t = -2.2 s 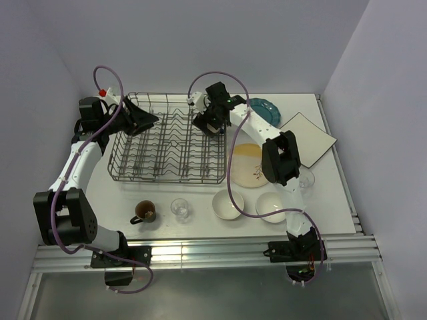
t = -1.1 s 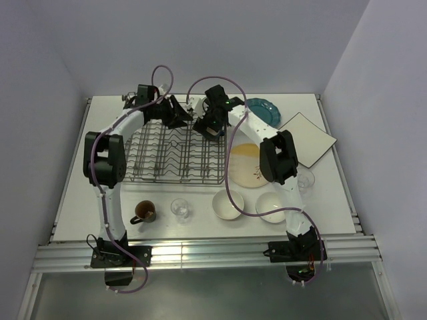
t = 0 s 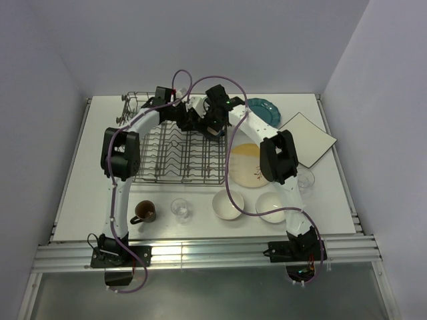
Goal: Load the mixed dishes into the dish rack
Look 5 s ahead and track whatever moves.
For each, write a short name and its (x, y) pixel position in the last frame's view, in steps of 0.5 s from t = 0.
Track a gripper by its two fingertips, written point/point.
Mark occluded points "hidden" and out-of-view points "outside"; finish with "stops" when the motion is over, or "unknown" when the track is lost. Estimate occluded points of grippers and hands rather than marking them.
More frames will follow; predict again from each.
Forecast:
robot's left gripper: (200, 130)/(206, 125) (204, 128)/(209, 123) (204, 127)/(209, 121) (205, 134)/(211, 129) (204, 134)/(210, 129) (204, 134)/(210, 129) (203, 134)/(209, 129) (204, 134)/(209, 129) (200, 123)/(205, 117) (185, 110)/(194, 106) (134, 122)/(146, 115)
robot's right gripper: (209, 138)/(217, 121) (210, 137)/(218, 121) (210, 137)/(219, 120) (211, 138)/(218, 121) (211, 138)/(218, 121) (210, 138)/(218, 121) (207, 131)/(216, 115) (205, 119)/(216, 102) (211, 110)/(222, 95) (212, 123)/(217, 109) (221, 128)/(224, 114)

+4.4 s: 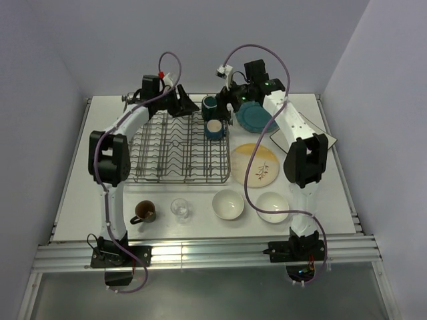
dark brown mug: (145, 212) (145, 212) (145, 212) (145, 212) (145, 212) (144, 212) (144, 208) (148, 192) (168, 141) (177, 126) (186, 112)
robot's left gripper: (191, 113)/(198, 109) (142, 112)/(155, 107) (128, 143)/(134, 138) (145, 188)/(149, 182) (148, 207)/(154, 201) (150, 207)/(155, 202) (149, 206)/(151, 205) (151, 196)/(153, 195) (171, 137)/(172, 137) (181, 103)/(182, 102) (187, 102)/(187, 102)
robot's right gripper: (212, 118)/(219, 104) (220, 125)/(224, 111) (209, 147)/(209, 132) (207, 150)/(208, 136) (208, 155)/(209, 141) (210, 152)/(211, 138) (210, 152)/(211, 138) (209, 149)/(210, 135) (201, 133)/(203, 123) (205, 96)/(209, 104) (194, 89)/(196, 106)

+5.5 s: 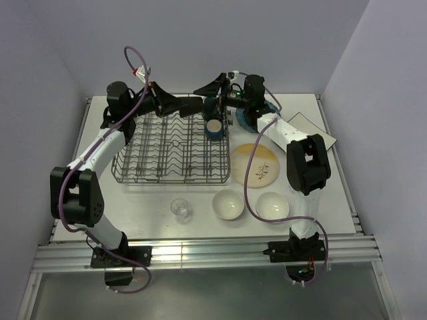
robot's left gripper: (187, 104)/(187, 103) (187, 106)/(187, 106) (187, 106)/(187, 105) (186, 101)/(186, 100) (183, 95)/(183, 94) (183, 95)/(183, 94) (183, 100)/(183, 99) (184, 102)/(183, 101) (184, 103)/(183, 102) (183, 102)/(183, 101) (180, 111)/(180, 102)
robot's right gripper: (193, 93)/(194, 107) (195, 99)/(195, 102) (194, 93)/(194, 108) (193, 98)/(195, 111) (188, 101)/(193, 106) (187, 101)/(191, 109) (195, 106)/(199, 102) (196, 120)/(196, 101) (189, 118)/(190, 98) (189, 115)/(190, 101) (193, 120)/(194, 107)

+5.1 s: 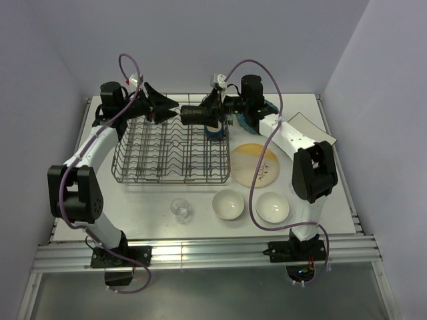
dark brown mug: (193, 115) (192, 123) (201, 131) (208, 138) (213, 144) (216, 147) stops
robot's left gripper: (176, 113)/(178, 104) (141, 122)/(154, 114) (120, 125)/(138, 117) (120, 127)/(139, 119) (121, 129)/(139, 120) (120, 131)/(139, 122) (121, 131)/(139, 122) (121, 131)/(139, 122) (120, 130)/(139, 120) (140, 141)/(155, 136) (165, 188)/(176, 185)
robot's right gripper: (195, 121)/(197, 108) (194, 127)/(198, 115) (204, 149)/(209, 138) (208, 144)/(213, 132) (211, 148)/(215, 136) (214, 152)/(218, 140) (214, 153)/(219, 138) (215, 151)/(220, 136) (212, 151)/(218, 135) (203, 146)/(206, 128) (208, 155)/(202, 140)

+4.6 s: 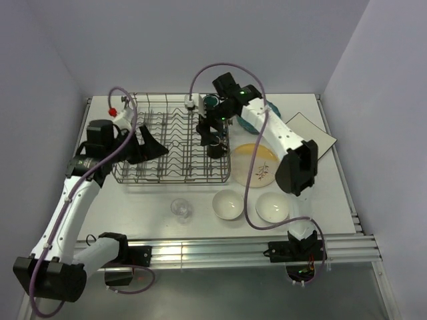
clear drinking glass: (180, 209) (180, 209) (180, 208) (182, 204) (182, 196) (183, 160) (184, 123) (185, 98) (186, 97) (186, 98) (189, 99)
robot's left gripper: (153, 154)/(167, 151) (168, 195)/(179, 193) (166, 204)/(176, 202) (172, 204)/(174, 204) (173, 201)/(173, 201) (171, 164)/(171, 164) (176, 123)/(176, 123) (177, 102)/(177, 102) (177, 100)/(177, 100) (178, 102)/(178, 102) (179, 106)/(180, 102)
robot's right gripper: (202, 145)/(202, 127) (208, 159)/(201, 146) (208, 162)/(202, 151) (207, 154)/(204, 143) (205, 149)/(203, 138) (203, 129)/(205, 120) (201, 101)/(208, 107) (202, 85)/(203, 103) (188, 87)/(189, 105) (186, 90)/(187, 101) (188, 90)/(189, 100)

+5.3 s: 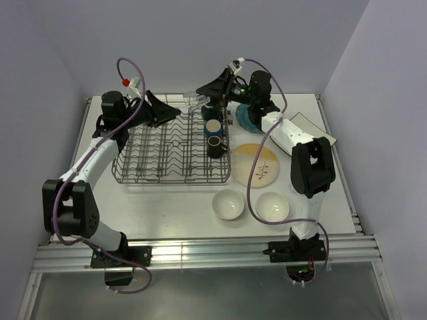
clear drinking glass: (196, 100) (205, 121) (215, 153) (217, 161) stops
robot's left gripper: (175, 116)/(179, 112) (152, 118)/(163, 114) (151, 122)/(161, 118) (151, 123)/(162, 120) (151, 125)/(161, 121) (151, 125)/(161, 121) (151, 125)/(161, 121) (146, 126)/(160, 119) (178, 154)/(192, 153) (183, 182)/(198, 181) (185, 184)/(201, 183)
robot's right gripper: (197, 91)/(198, 98) (202, 122)/(209, 117) (212, 160)/(215, 150) (212, 162)/(216, 151) (212, 165)/(216, 154) (213, 168)/(217, 156) (213, 170)/(219, 155) (207, 150)/(214, 132) (213, 132)/(218, 117) (226, 139)/(232, 126) (246, 141)/(255, 126)

